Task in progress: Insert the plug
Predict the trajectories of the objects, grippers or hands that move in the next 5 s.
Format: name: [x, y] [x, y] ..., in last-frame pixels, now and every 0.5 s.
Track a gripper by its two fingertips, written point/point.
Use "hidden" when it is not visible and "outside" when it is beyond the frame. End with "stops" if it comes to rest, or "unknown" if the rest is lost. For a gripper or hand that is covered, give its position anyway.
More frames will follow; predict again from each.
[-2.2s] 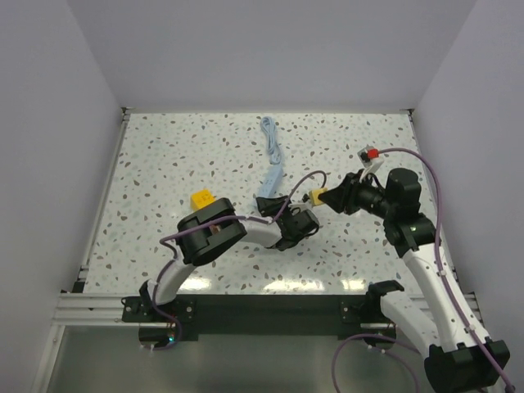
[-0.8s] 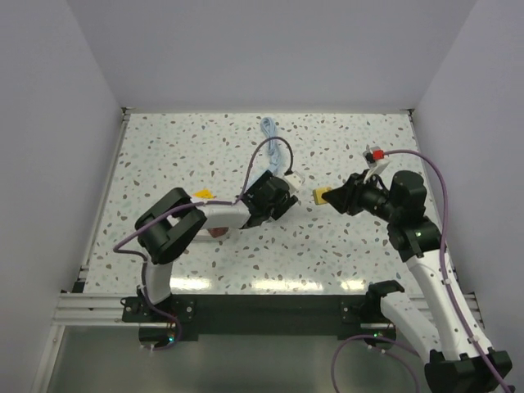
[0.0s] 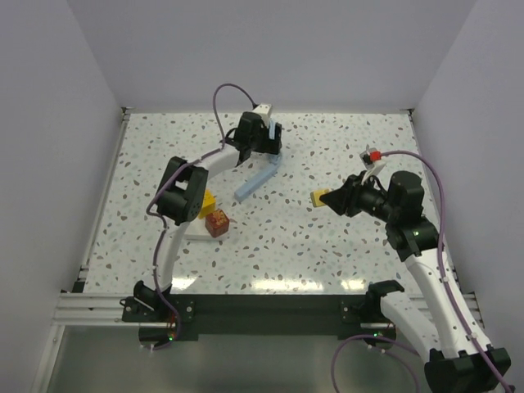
small yellow plug: [320, 197] [319, 198] [320, 198] [323, 196] [331, 196] [329, 196] [326, 197] stops
light blue power strip: [256, 182] [255, 179] [252, 183] [252, 188] [252, 189] [253, 190] [250, 201] hidden [252, 204] [258, 202] [264, 196]
bundled light blue power cord: [274, 141] [284, 139] [291, 151] [300, 165] [300, 166] [299, 169] [298, 171] [298, 171] [294, 166] [285, 153] [283, 150]
robot's left gripper: [259, 142]/[281, 146] [276, 149]/[276, 150] [286, 151]/[286, 151] [295, 175]/[295, 175] [282, 171]/[287, 176] [264, 157]/[282, 172] [249, 176]/[271, 187] [253, 181]/[273, 196] [258, 192]/[266, 199] [261, 187]/[267, 193] [263, 186]/[267, 191]
robot's right gripper: [322, 196]/[327, 193] [321, 196]/[326, 194] [320, 196]/[326, 193] [325, 195]/[331, 192] [332, 194]/[339, 192] [331, 194]/[338, 192] [327, 195]/[333, 193] stops

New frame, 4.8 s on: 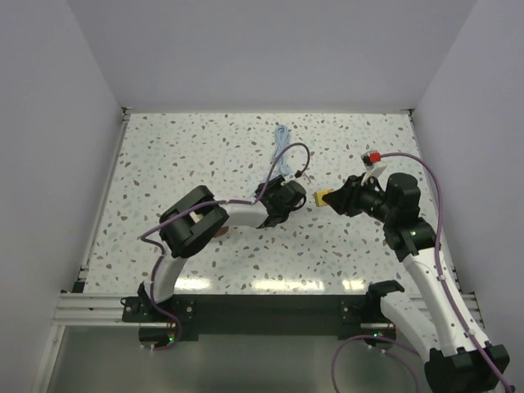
small yellow plug: [323, 197] [326, 193] [325, 189] [320, 191] [332, 209] [391, 237] hidden hidden hidden hidden [410, 236]
light blue power strip: [263, 196] [267, 196] [269, 195] [275, 197] stops
bundled light blue power cord: [282, 151] [283, 148] [283, 148] [286, 147] [289, 146] [290, 146] [294, 146] stops
robot's left gripper: [261, 185]/[266, 191] [271, 188]/[274, 193] [273, 184]/[283, 194] [287, 188]/[302, 197] [306, 204]/[320, 215] [302, 208]/[316, 221] [319, 209]/[329, 228] [307, 197]/[319, 218] [299, 193]/[312, 215] [297, 193]/[310, 214] [295, 191]/[308, 212]
robot's right gripper: [324, 196]/[330, 194] [326, 190]/[332, 189] [327, 186]/[333, 184] [323, 186]/[329, 184] [325, 191]/[330, 189] [340, 185]/[340, 185] [351, 171]/[373, 174] [377, 207]/[402, 224] [392, 219]/[412, 241] [399, 222]/[417, 245] [403, 221]/[420, 245]

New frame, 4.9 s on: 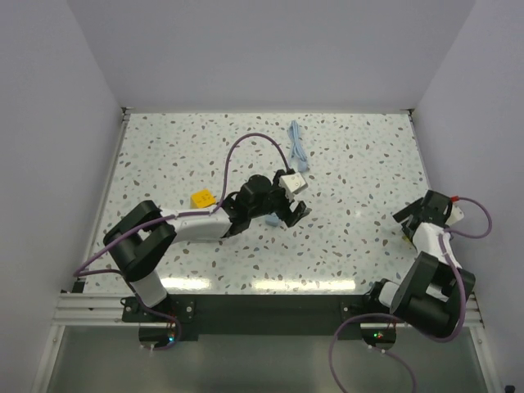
small yellow plug: [410, 236] [410, 236] [401, 226] [370, 200] [344, 201] hidden hidden hidden [309, 207] [307, 207] [305, 207]
robot's left gripper: [295, 191]/[308, 212] [295, 191]/[308, 212] [292, 191]/[306, 212] [281, 200]/[295, 216] [305, 204]/[313, 221] [324, 205]/[330, 219] [326, 213]/[328, 219] [323, 212]/[324, 218] [314, 216]/[314, 216] [306, 217]/[306, 217] [304, 219]/[304, 219]
robot's right gripper: [401, 221]/[419, 245] [403, 217]/[418, 239] [399, 215]/[408, 226] [363, 191]/[375, 196] [339, 191]/[350, 191] [322, 202]/[333, 199] [320, 204]/[331, 200] [315, 202]/[328, 196] [311, 197]/[327, 187] [304, 202]/[316, 191] [302, 209]/[310, 200]

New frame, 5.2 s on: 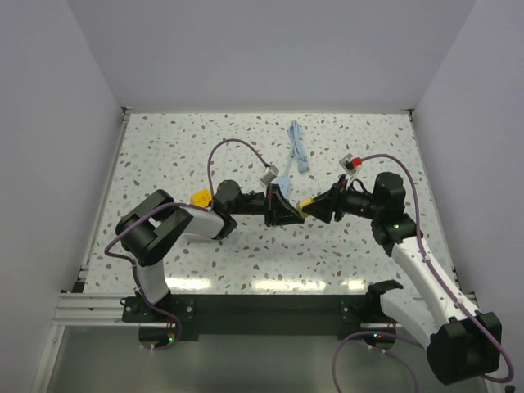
small yellow plug: [305, 207] [303, 208] [301, 184] [287, 195] [286, 191] [286, 192] [286, 196] [286, 201] [286, 202] [282, 204] hidden
bundled light blue power cord: [298, 147] [298, 147] [298, 147] [298, 147] [298, 147] [301, 148] [307, 150] [312, 153] [315, 155] stops
robot's left gripper: [304, 219]/[304, 219] [300, 213]/[300, 224] [266, 199]/[274, 212] [254, 194]/[271, 207] [260, 204]/[279, 217] [264, 207]/[282, 218] [271, 209]/[280, 219] stops
robot's right gripper: [302, 208]/[308, 202] [302, 207]/[306, 203] [300, 181]/[305, 178] [284, 197]/[288, 192] [284, 189]/[289, 184] [283, 186]/[288, 181] [285, 195]/[290, 190] [281, 199]/[286, 195] [281, 200]/[286, 195] [278, 201]/[283, 196] [277, 203]/[283, 198]

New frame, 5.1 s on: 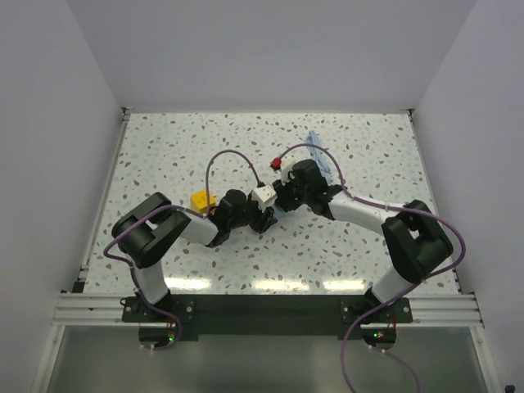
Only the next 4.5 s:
light blue power strip: [285, 205] [282, 205] [278, 205] [276, 205] [275, 206] [275, 207] [275, 208] [274, 211] stops
bundled light blue power cord: [318, 157] [319, 159] [319, 160] [318, 162] [318, 163] [318, 163] [318, 165] stops
robot's left gripper: [268, 210]/[276, 220] [263, 209]/[271, 218] [259, 209]/[267, 217] [255, 208]/[263, 217] [253, 208]/[261, 217] [253, 208]/[261, 217] [252, 210]/[260, 218] [238, 186]/[258, 202] [195, 165]/[225, 170] [168, 174]/[199, 171]
robot's right gripper: [277, 203]/[282, 198] [272, 203]/[278, 199] [268, 204]/[275, 201] [264, 204]/[272, 203] [261, 208]/[269, 206] [261, 208]/[269, 207] [261, 210]/[269, 208] [263, 210]/[270, 208] [267, 218]/[290, 207] [294, 175]/[322, 170]

